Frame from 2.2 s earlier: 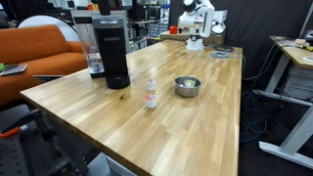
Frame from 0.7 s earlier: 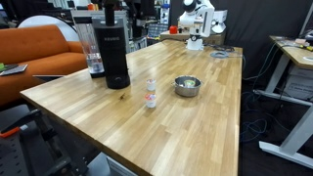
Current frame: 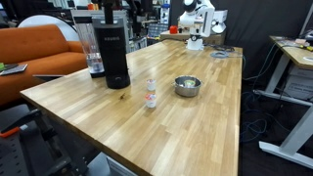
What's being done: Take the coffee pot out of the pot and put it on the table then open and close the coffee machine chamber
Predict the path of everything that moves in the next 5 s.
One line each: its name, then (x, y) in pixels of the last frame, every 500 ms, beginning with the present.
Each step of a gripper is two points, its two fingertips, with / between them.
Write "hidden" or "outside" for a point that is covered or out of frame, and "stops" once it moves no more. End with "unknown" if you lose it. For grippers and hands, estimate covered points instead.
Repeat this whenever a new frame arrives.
gripper: (136, 32)/(110, 24) (150, 41)/(126, 35) (153, 42)/(128, 36) (162, 42)/(136, 40) (158, 50)/(135, 47) (161, 55)/(139, 51) (161, 55)/(139, 51) (167, 48)/(145, 46) (175, 54)/(155, 51) (186, 56)/(167, 54) (186, 56)/(166, 53)

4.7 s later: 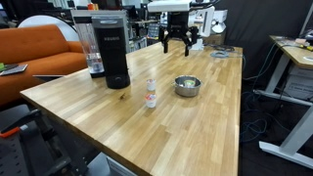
gripper: (186, 56)/(166, 53) (186, 56)/(167, 54) (189, 66)/(170, 63) (194, 74)/(176, 70) (198, 78)/(180, 74) (196, 79)/(178, 75) (194, 83)/(177, 78) (194, 83)/(177, 79) (196, 84)/(178, 79) stops

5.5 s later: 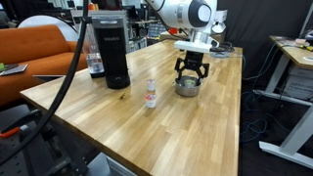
white coffee pod with green lid: (189, 86) (187, 85) (189, 82) (192, 70) (184, 63) (165, 68) (147, 72) (144, 75) (150, 79) (157, 85) (160, 90)
gripper: (197, 86)/(179, 81) (191, 87)/(182, 84) (193, 84)/(183, 82) (196, 71)/(186, 69) (189, 63)/(179, 60) (168, 69)/(158, 65) (148, 74)/(139, 69) (147, 76)/(137, 72) (154, 81)/(145, 77) (162, 88)/(153, 84) (164, 90)/(154, 86)

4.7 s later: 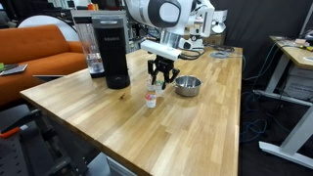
gripper: (163, 89)/(153, 85) (167, 92)/(155, 86) (174, 89)/(156, 81) (166, 68)/(146, 62) (157, 58)/(136, 53) (156, 41)/(134, 37) (152, 34)/(131, 32) (142, 36)/(124, 29) (140, 39)/(126, 26) (133, 29)/(119, 15) (132, 29)/(119, 14)

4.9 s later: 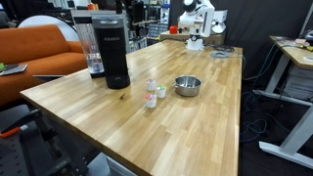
gripper: (132, 29)/(119, 14) (134, 31)/(122, 16) (127, 33)/(119, 14) (116, 36)/(109, 16) (120, 39)/(113, 23) (120, 36)/(117, 30) (115, 32)/(115, 32) (114, 33)/(114, 33) (117, 32)/(117, 32) (118, 28)/(118, 28) (118, 29)/(118, 29)

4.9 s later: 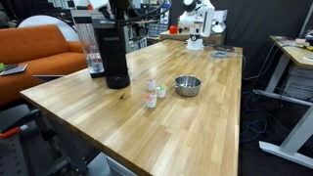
coffee machine lid with grey handle: (108, 22) (108, 22) (108, 22) (108, 22) (108, 21) (108, 20) (108, 18) (109, 17) (110, 13) (110, 11) (110, 10)
gripper: (118, 29)/(118, 28) (116, 31)/(116, 31) (116, 31)/(116, 31) (116, 31)/(115, 31) (116, 31)/(115, 31) (116, 29)/(116, 29) (119, 25)/(119, 24) (120, 22)/(120, 22) (121, 16)/(121, 16) (121, 12)/(121, 12) (109, 9)/(109, 9)

